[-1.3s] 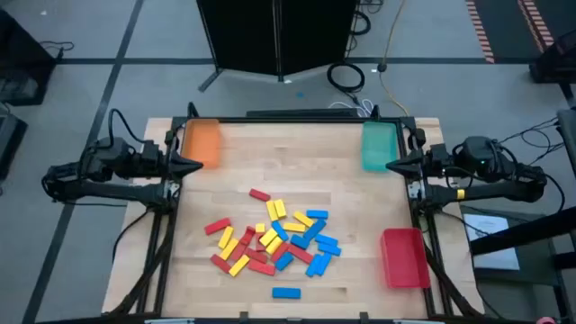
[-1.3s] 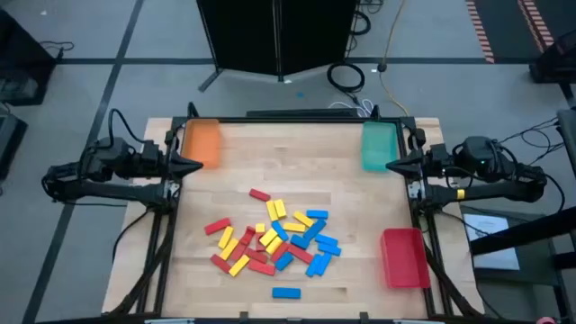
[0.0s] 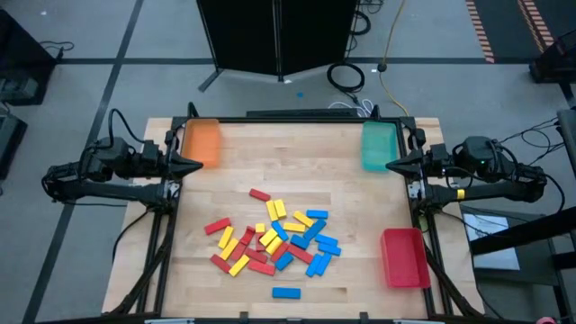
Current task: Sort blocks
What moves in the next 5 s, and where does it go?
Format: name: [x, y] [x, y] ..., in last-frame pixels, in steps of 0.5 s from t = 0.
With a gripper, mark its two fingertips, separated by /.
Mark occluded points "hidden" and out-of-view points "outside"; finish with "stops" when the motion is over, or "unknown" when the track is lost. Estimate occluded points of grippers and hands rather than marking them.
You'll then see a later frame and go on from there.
robot's left gripper: [204, 166]/[204, 166] [204, 166]/[204, 166] [205, 166]/[205, 166] [220, 183]/[220, 183] [230, 193]/[230, 193] [227, 187]/[227, 187] [212, 175]/[212, 175] [209, 169]/[209, 169] [212, 149]/[212, 149] [240, 164]/[241, 174] [256, 169]/[257, 181]
robot's right gripper: [384, 166]/[384, 166] [382, 164]/[382, 164] [383, 152]/[383, 152] [366, 175]/[366, 175] [357, 188]/[357, 188] [357, 188]/[357, 188] [365, 174]/[365, 174] [365, 174]/[365, 174] [371, 162]/[371, 161] [367, 165]/[365, 158] [364, 168]/[362, 160]

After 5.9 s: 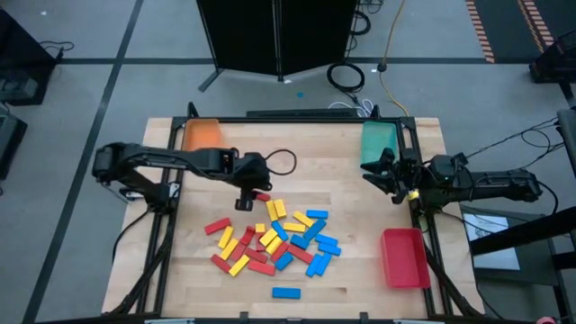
robot's left gripper: [263, 181]/[261, 192] [275, 195]/[270, 205] [280, 206]/[274, 216] [293, 202]/[291, 214] [285, 189]/[290, 198] [279, 200]/[275, 211] [280, 201]/[272, 210] [286, 201]/[276, 207] [285, 203]/[276, 209] [285, 204]/[277, 209] [290, 198]/[286, 202]
robot's right gripper: [362, 176]/[360, 167] [362, 178]/[359, 169] [361, 179]/[359, 171] [360, 180]/[358, 172] [358, 184]/[356, 176] stops

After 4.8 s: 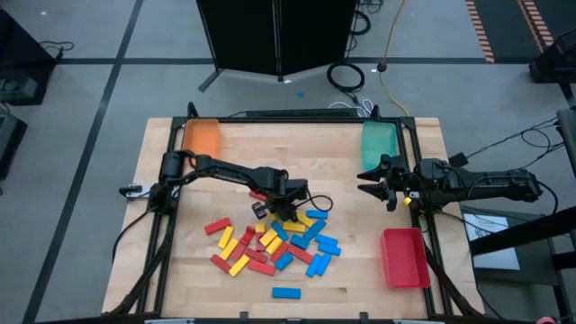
robot's left gripper: [285, 203]/[280, 206] [294, 156]/[294, 162] [232, 114]/[237, 118] [204, 127]/[210, 129] [200, 131]/[206, 132] [195, 139]/[206, 139] [217, 139]/[228, 144] [258, 161]/[258, 175] [267, 181]/[264, 194] [270, 198]/[263, 211] [273, 204]/[265, 215]

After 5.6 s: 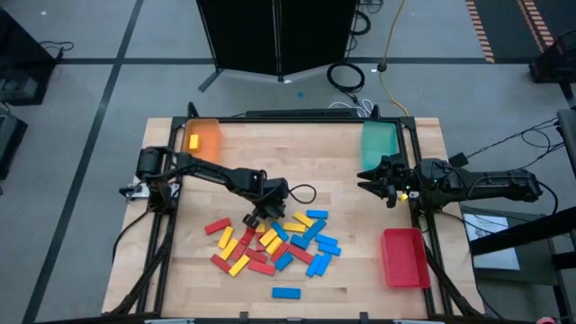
robot's left gripper: [274, 211]/[271, 215] [290, 186]/[290, 188] [228, 112]/[230, 113] [208, 127]/[210, 128] [202, 134]/[209, 136] [235, 132]/[242, 135] [284, 156]/[285, 166] [300, 189]/[298, 199] [301, 207]/[297, 216] stops

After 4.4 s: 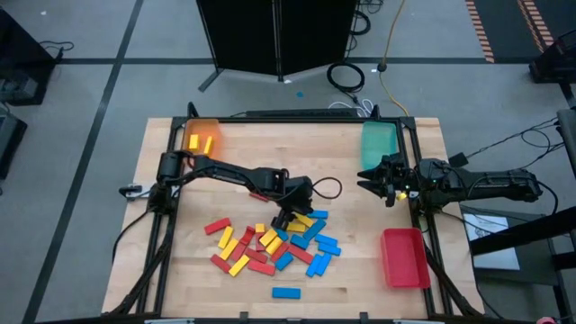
yellow block: [303, 219] [303, 219] [304, 218] [303, 215] [301, 158] hidden hidden hidden hidden [209, 147] hidden
robot's left gripper: [301, 208]/[297, 218] [301, 210]/[297, 219] [302, 212]/[297, 220] [299, 210]/[297, 214] [293, 158]/[294, 162] [224, 109]/[228, 111] [203, 123]/[207, 124] [201, 143]/[205, 143] [197, 145]/[209, 147] [220, 135]/[232, 142] [249, 171]/[253, 185]

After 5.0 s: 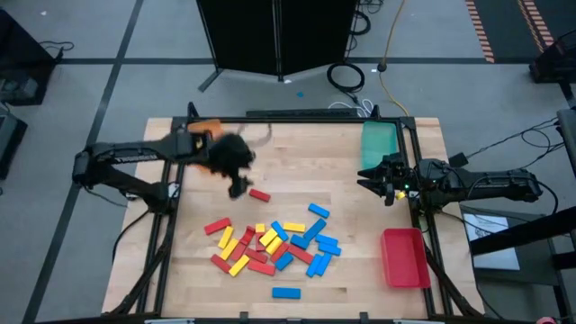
yellow block: [226, 237] [226, 237] [226, 237] hidden hidden [226, 237] hidden hidden hidden hidden [236, 195]
robot's left gripper: [249, 171]/[253, 185] [241, 200]/[248, 213] [258, 210]/[267, 222] [218, 218]/[233, 224] [216, 234]/[232, 236] [213, 233]/[228, 237] [222, 233]/[236, 238] [225, 234]/[235, 238] [226, 236]/[231, 238] [234, 236]/[238, 238] [233, 170]/[237, 171]

